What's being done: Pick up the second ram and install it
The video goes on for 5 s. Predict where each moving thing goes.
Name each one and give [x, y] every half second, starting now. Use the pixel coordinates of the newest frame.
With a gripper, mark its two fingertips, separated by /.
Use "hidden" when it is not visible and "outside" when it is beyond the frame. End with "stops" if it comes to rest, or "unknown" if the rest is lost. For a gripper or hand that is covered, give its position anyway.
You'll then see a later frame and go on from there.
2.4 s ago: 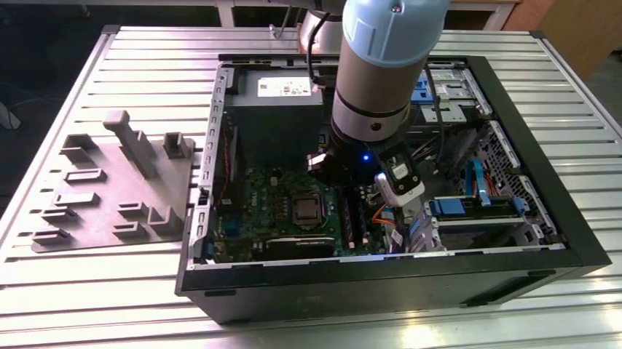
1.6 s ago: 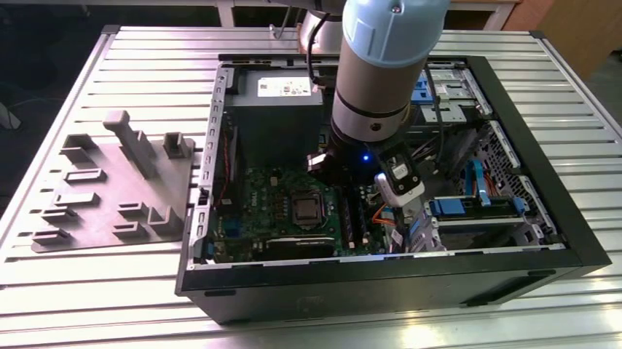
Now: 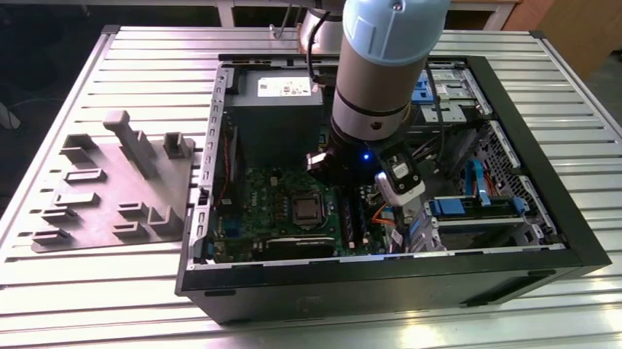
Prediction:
gripper: [350, 200]/[344, 200] [351, 194]/[345, 194] [352, 190]/[346, 190] [352, 190]/[346, 190] [349, 190]/[349, 190] [349, 190]/[349, 190] [349, 190]/[349, 190] [349, 190]/[349, 190] [349, 188]/[348, 188] [348, 184]/[348, 184] [347, 180]/[347, 180]

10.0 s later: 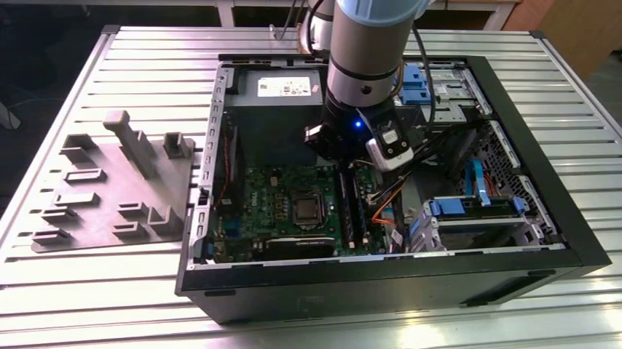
gripper: [343, 177]/[343, 177] [343, 177]/[342, 177] [343, 177]/[342, 177] [343, 176]/[343, 176] [343, 174]/[343, 174] [343, 174]/[343, 174] [344, 174]/[343, 174] [345, 179]/[344, 179] [346, 185]/[345, 185] [347, 192]/[347, 192] [348, 198]/[348, 198]

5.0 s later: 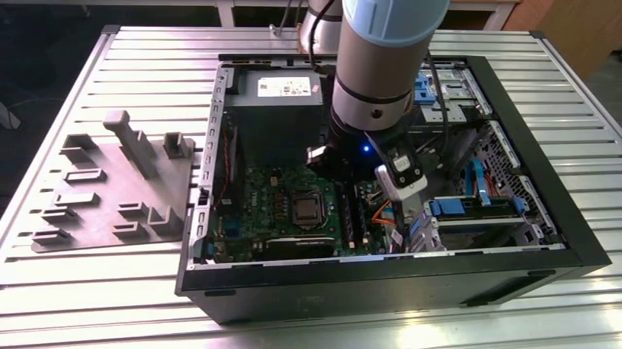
gripper: [348, 198]/[348, 198] [349, 206]/[349, 206] [350, 213]/[350, 213] [351, 219]/[351, 219] [351, 222]/[351, 222] [351, 223]/[351, 223] [351, 224]/[351, 224] [351, 224]/[351, 224] [351, 224]/[351, 224] [352, 220]/[352, 220] [353, 217]/[353, 217]

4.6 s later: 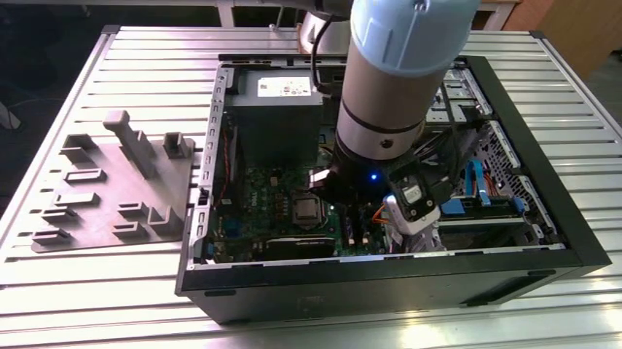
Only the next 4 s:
gripper: [352, 219]/[352, 219] [353, 217]/[353, 217] [352, 214]/[352, 214] [350, 205]/[350, 205] [350, 200]/[349, 200] stops

